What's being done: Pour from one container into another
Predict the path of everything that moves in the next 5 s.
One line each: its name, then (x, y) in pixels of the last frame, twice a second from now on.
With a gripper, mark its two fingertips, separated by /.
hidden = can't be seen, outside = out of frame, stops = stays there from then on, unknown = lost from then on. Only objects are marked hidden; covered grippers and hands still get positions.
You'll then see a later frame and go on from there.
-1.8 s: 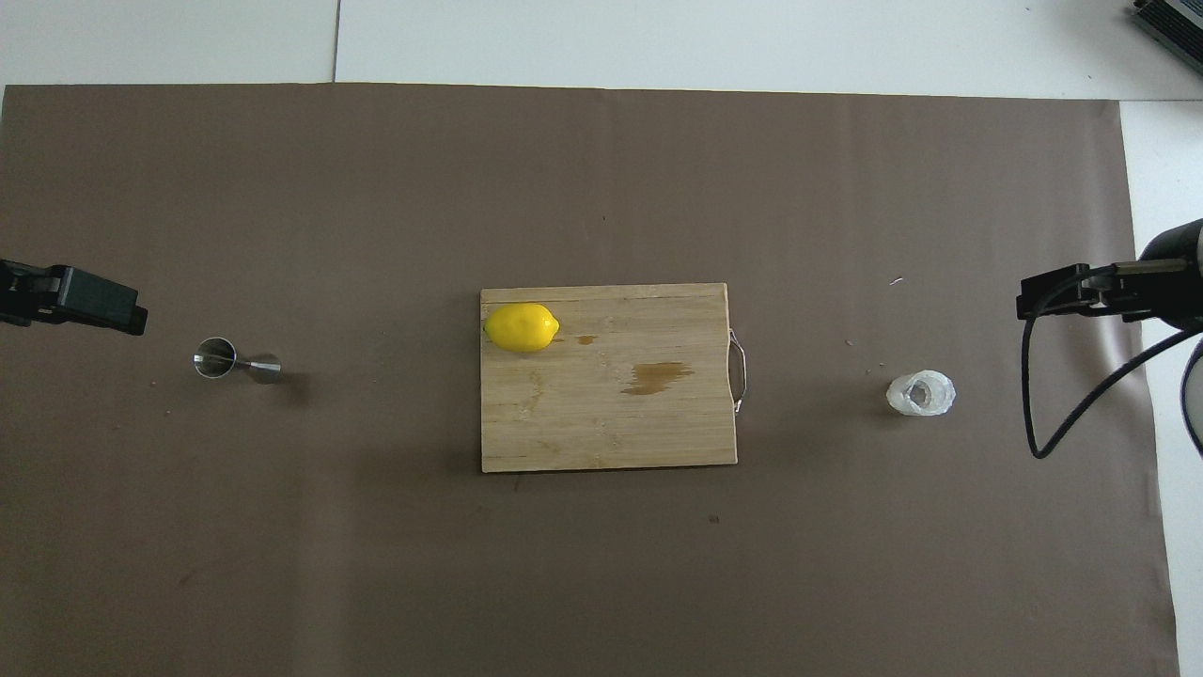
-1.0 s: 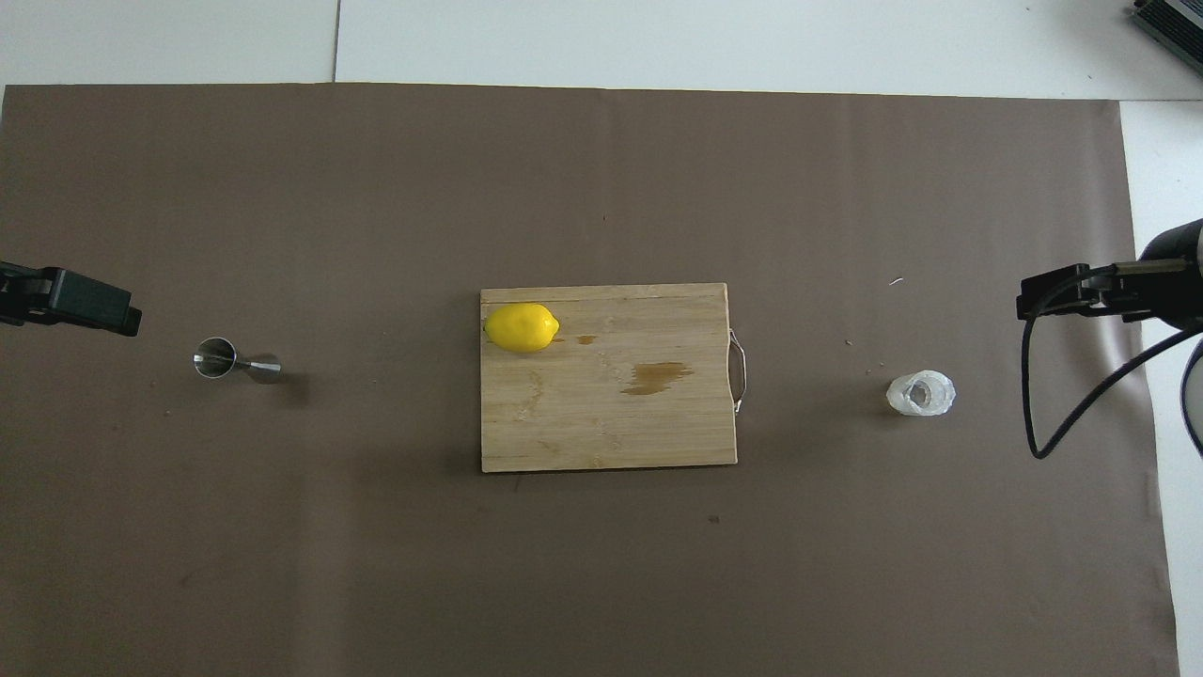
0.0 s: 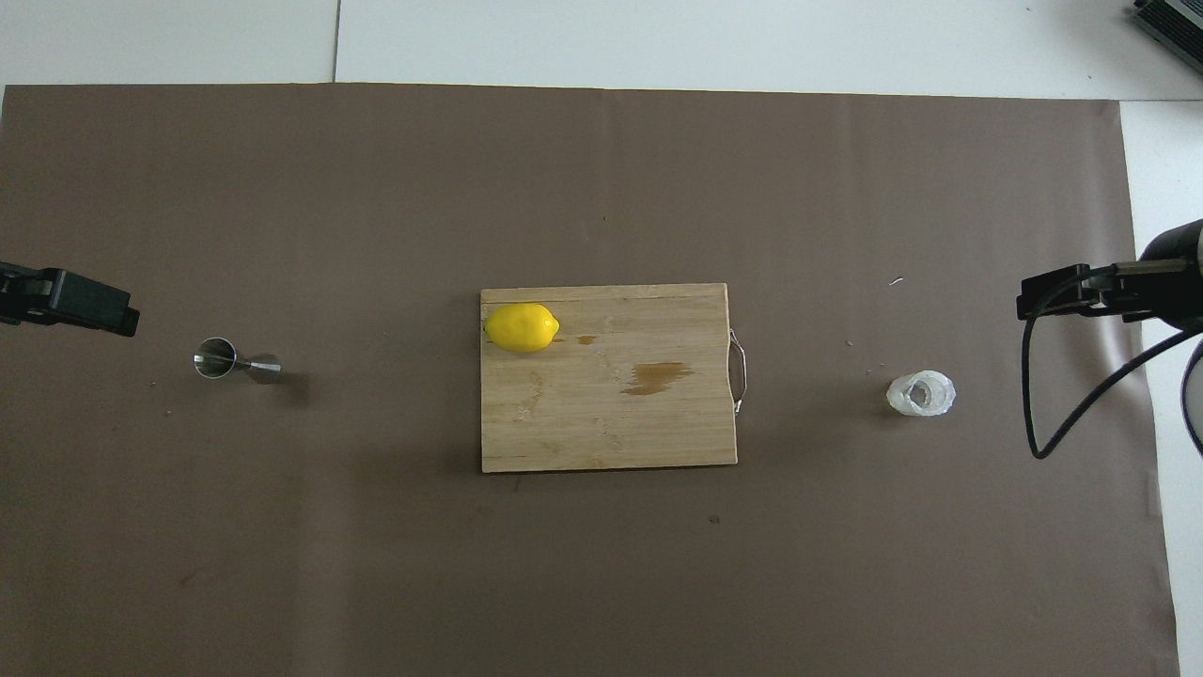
robot's left gripper: (123, 321)/(16, 311) (121, 329)/(16, 330) (159, 324)/(93, 373) (198, 338)/(155, 409) (197, 322)/(172, 398) (208, 314)/(193, 387) (215, 321)/(206, 393) (227, 328)/(220, 400) (228, 328)/(221, 400) (235, 334)/(231, 391) (233, 334)/(228, 392)

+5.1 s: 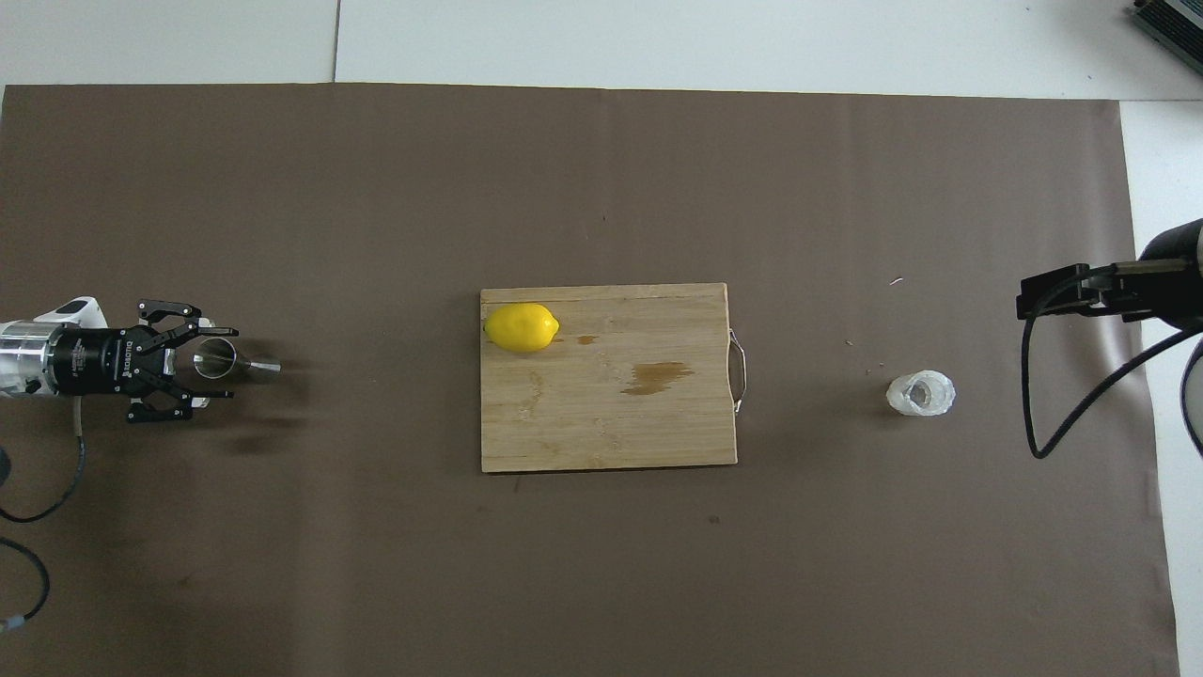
steel jigger: (235, 361) (235, 361) (235, 363) (267, 336) (400, 282) (499, 266) (579, 285) (627, 334) (628, 363) (637, 380) (634, 383)
robot's left gripper: (232, 334)/(228, 391) (233, 337)/(229, 389) (236, 344)/(233, 382) (265, 312)/(260, 353) (403, 251)/(402, 294) (507, 228)/(511, 269) (590, 251)/(600, 292) (643, 306)/(656, 346) (635, 336)/(650, 375) (644, 351)/(660, 389) (640, 356)/(656, 392)

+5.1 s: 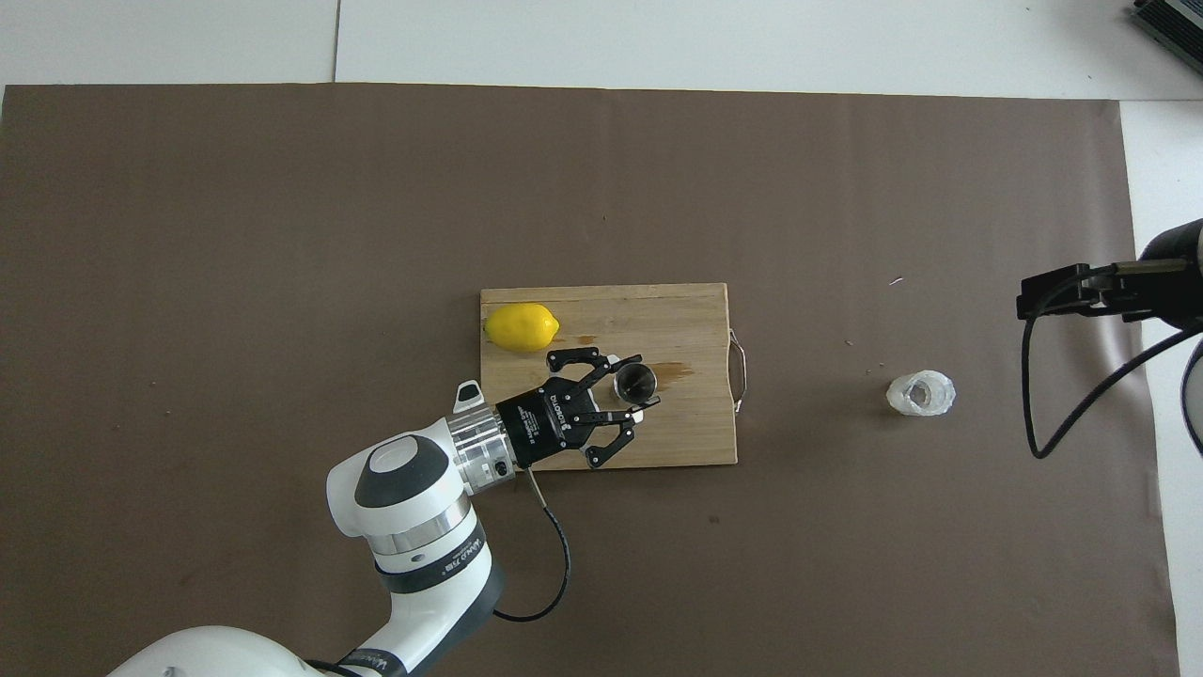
small clear glass: (921, 393) (921, 393) (921, 393) (921, 393) (921, 393) (921, 393) (921, 393) (921, 393) (916, 381) (882, 354) (801, 325)
robot's left gripper: (640, 356)/(656, 392) (639, 357)/(655, 393) (625, 344)/(654, 413) (630, 318)/(662, 392) (564, 268)/(591, 348) (507, 254)/(511, 338) (474, 242)/(441, 317) (409, 253)/(337, 297) (267, 290)/(178, 314) (211, 314)/(118, 335) (185, 338)/(85, 360)
robot's right gripper: (1126, 308)/(1026, 306) (1125, 308)/(1025, 307) (1113, 318)/(1018, 335) (1062, 321)/(1005, 387) (991, 340)/(980, 421) (948, 358)/(955, 431) (935, 355)/(945, 423) (922, 353)/(928, 418) (913, 364)/(914, 399) (884, 336)/(882, 371) (800, 307)/(796, 345)

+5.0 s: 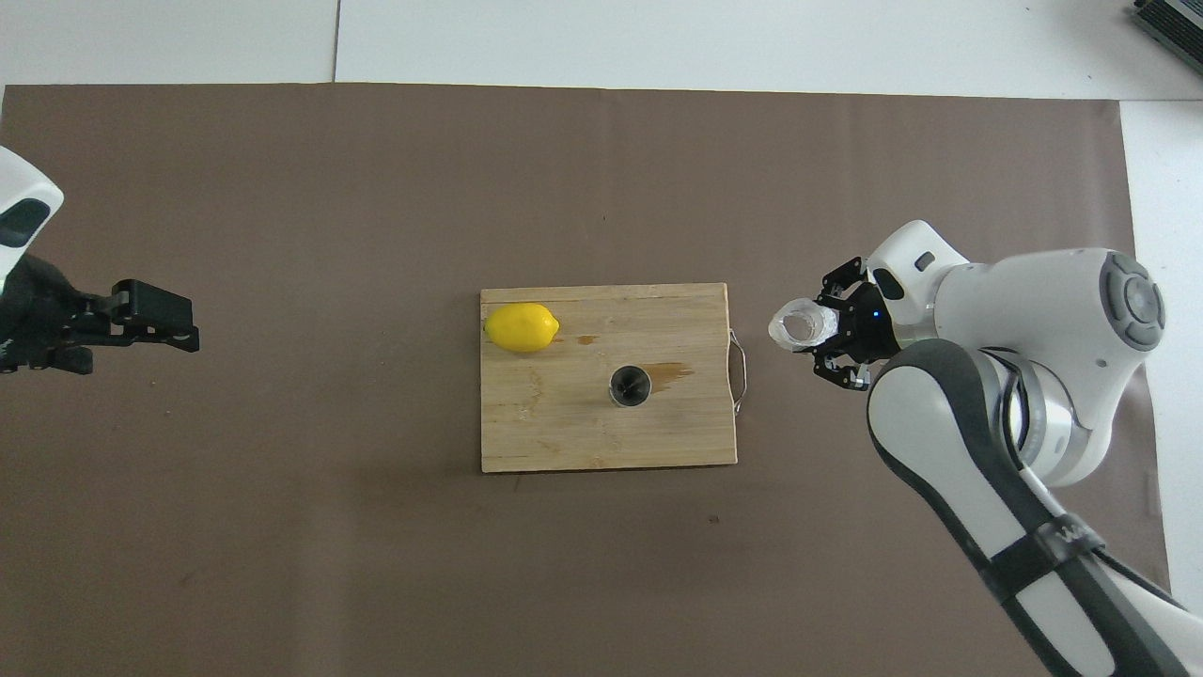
small clear glass: (803, 325) (745, 331) (694, 355) hidden hidden (688, 361) (691, 358) (689, 362) (686, 361) stops
robot's left gripper: (186, 338)/(86, 360) (172, 334)/(69, 357) (173, 336)/(69, 359) (173, 337)/(69, 359) (165, 323)/(62, 347) (154, 325)/(51, 350) (139, 334)/(36, 362) (135, 317)/(33, 345) (135, 327)/(32, 355) (131, 334)/(27, 363) (130, 341)/(26, 369)
robot's right gripper: (801, 307)/(797, 345) (757, 313)/(752, 353) (710, 334)/(710, 376) (692, 346)/(693, 387) (690, 345)/(691, 385) (678, 344)/(684, 383) (683, 338)/(692, 376) (679, 343)/(690, 380) (677, 341)/(691, 378) (669, 347)/(686, 383) (667, 346)/(686, 381)

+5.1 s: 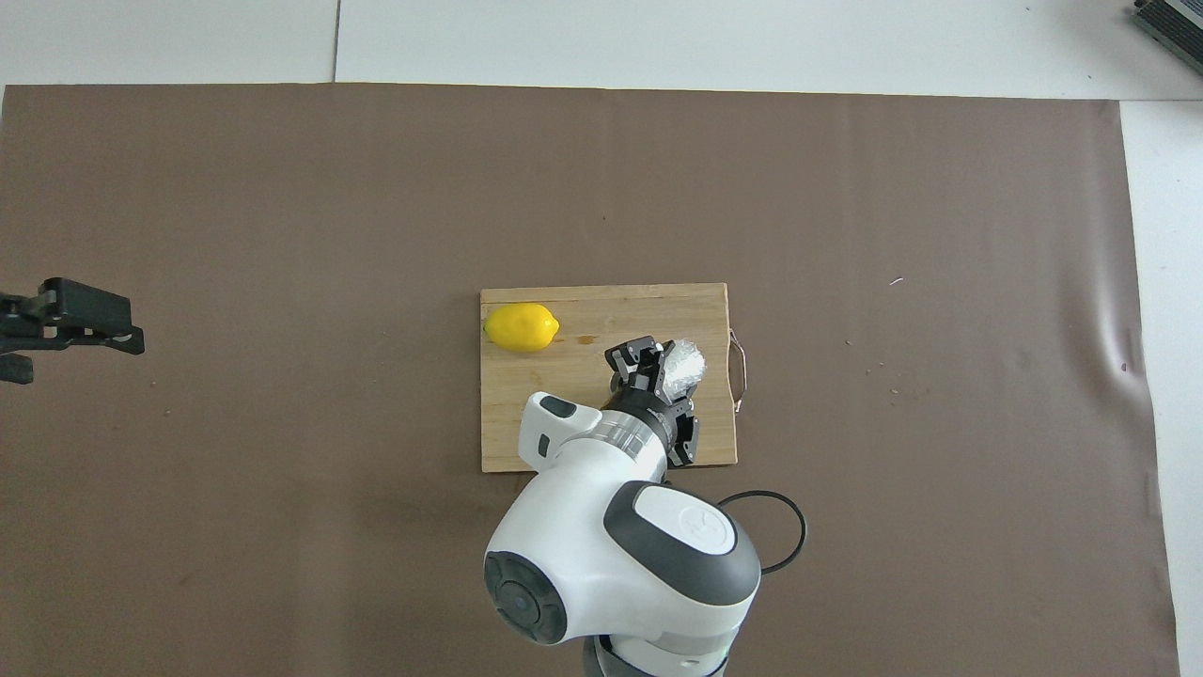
small clear glass: (679, 367) (671, 369) (668, 367) (673, 363) (677, 369) (677, 373) (698, 378) (734, 376) (813, 380) (914, 387) (960, 409)
robot's right gripper: (667, 346)/(686, 380) (658, 346)/(680, 379) (654, 345)/(677, 377) (660, 341)/(685, 373) (664, 347)/(683, 382) (665, 352)/(676, 391) (690, 359)/(693, 399) (745, 355)/(750, 394) (812, 360)/(821, 398) (910, 371)/(923, 409) (949, 389)/(961, 425)

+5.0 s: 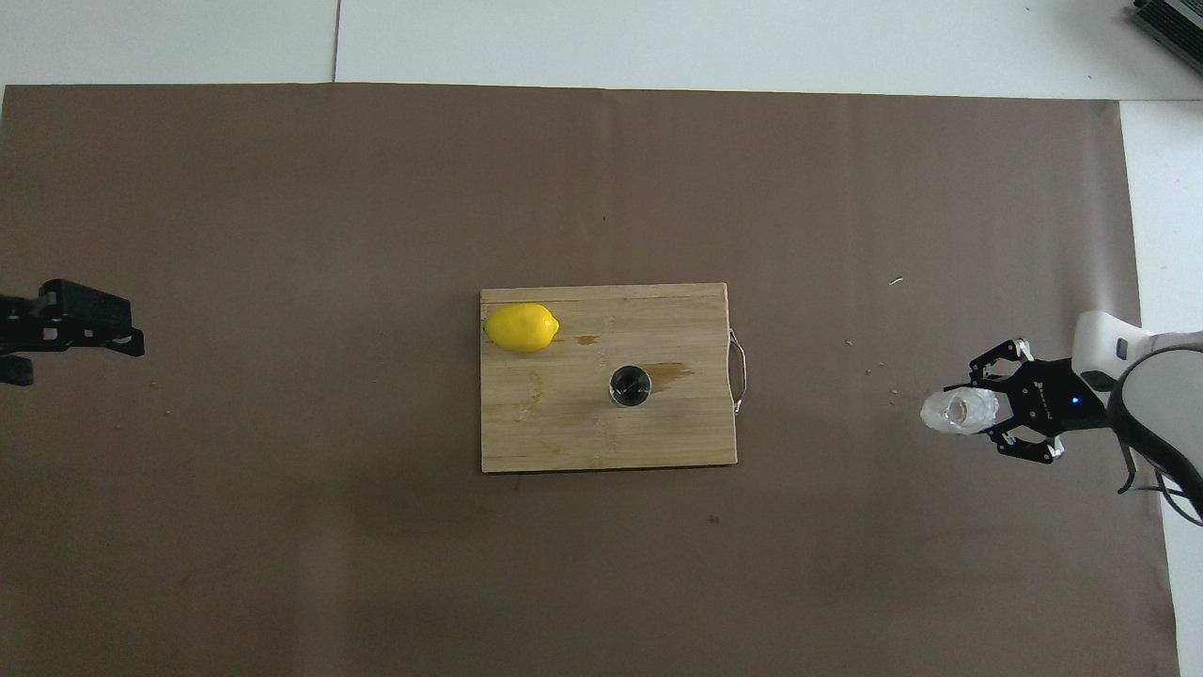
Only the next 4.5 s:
small clear glass: (960, 410) (928, 383) (900, 370) stops
robot's right gripper: (949, 390)/(961, 425) (919, 364)/(928, 397) (898, 340)/(910, 395) (936, 309)/(939, 383) (988, 272)/(969, 349) (1012, 245)/(957, 303) (1029, 259)/(953, 270) (1050, 292)/(958, 276) (1096, 295)/(996, 275) (1108, 294)/(1007, 273)

